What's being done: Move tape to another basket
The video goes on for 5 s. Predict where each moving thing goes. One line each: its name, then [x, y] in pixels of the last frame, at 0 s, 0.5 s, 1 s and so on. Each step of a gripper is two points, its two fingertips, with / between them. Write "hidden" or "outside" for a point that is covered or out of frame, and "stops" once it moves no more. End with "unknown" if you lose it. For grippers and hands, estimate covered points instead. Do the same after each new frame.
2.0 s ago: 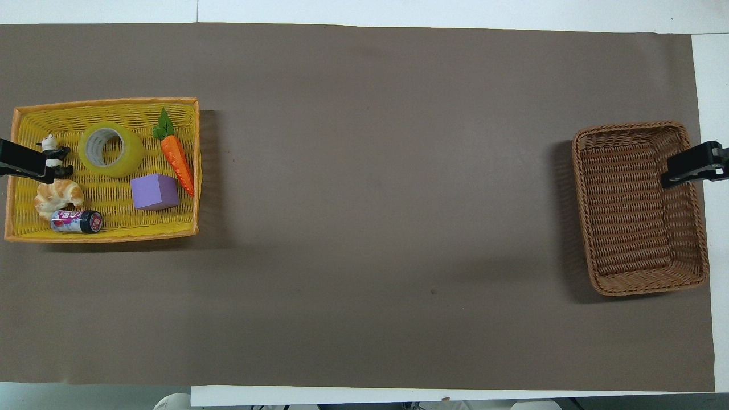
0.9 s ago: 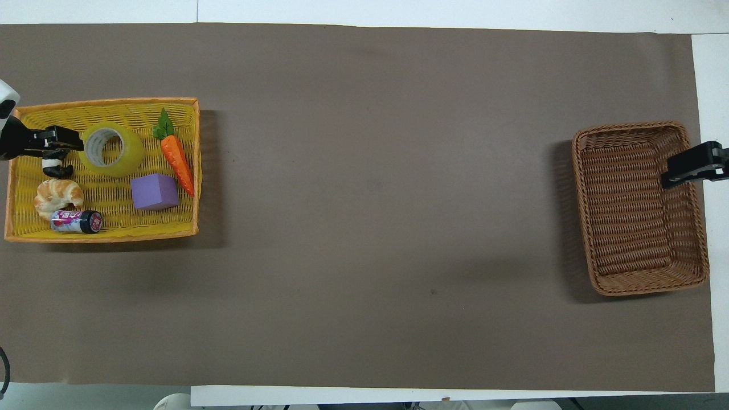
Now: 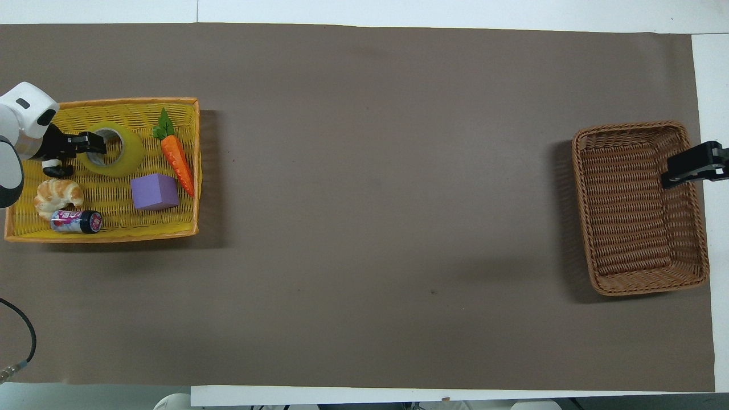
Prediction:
yellow tape roll: [111, 149] [110, 148] [104, 126] [225, 116] [285, 136] [279, 131] [275, 129] stops
robot's left gripper: [98, 149]/[69, 153] [96, 150]/[86, 152] [75, 127]/[65, 128] [221, 128]/[209, 131] [261, 145]/[249, 148] [258, 141]/[246, 145] [254, 139]/[242, 143] stops
robot's right gripper: outside/[666, 181] outside/[666, 181] outside/[666, 181] outside/[666, 181] [728, 185]/[664, 182] [600, 159]/[569, 149] [428, 124]/[401, 104] [345, 129]/[318, 99] [321, 139]/[293, 107] [318, 144]/[290, 113] [304, 145]/[283, 122]

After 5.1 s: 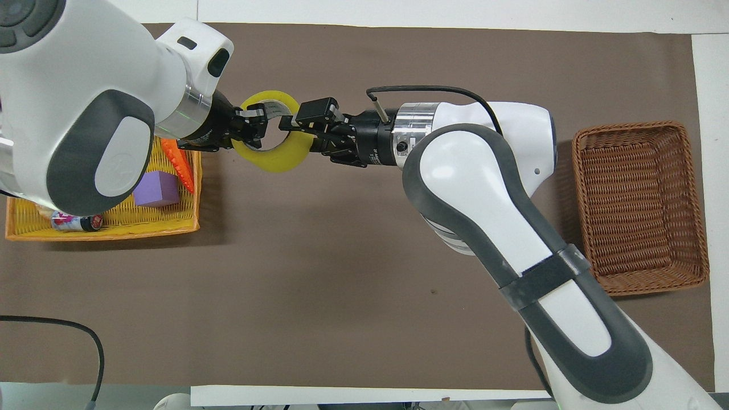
yellow tape roll: [273, 131] [278, 129] [291, 122] [403, 118] [590, 158] [646, 204] [630, 213] [628, 215] [633, 206] stops
robot's left gripper: [252, 142]/[240, 145] [250, 135]/[231, 141] [120, 83]/[66, 105] outside outside outside [40, 153]/outside [42, 154]/outside [18, 151]/outside [21, 155]/outside [20, 155]/outside
robot's right gripper: [302, 142]/[284, 124] [303, 143]/[286, 124] [308, 140]/[292, 122] [439, 125]/[426, 113] [620, 172]/[614, 169] [664, 209]/[660, 212] [647, 216]/[641, 219] [645, 217]/[639, 221] [663, 202]/[646, 214] [704, 163]/[672, 186] [723, 165]/[670, 171]

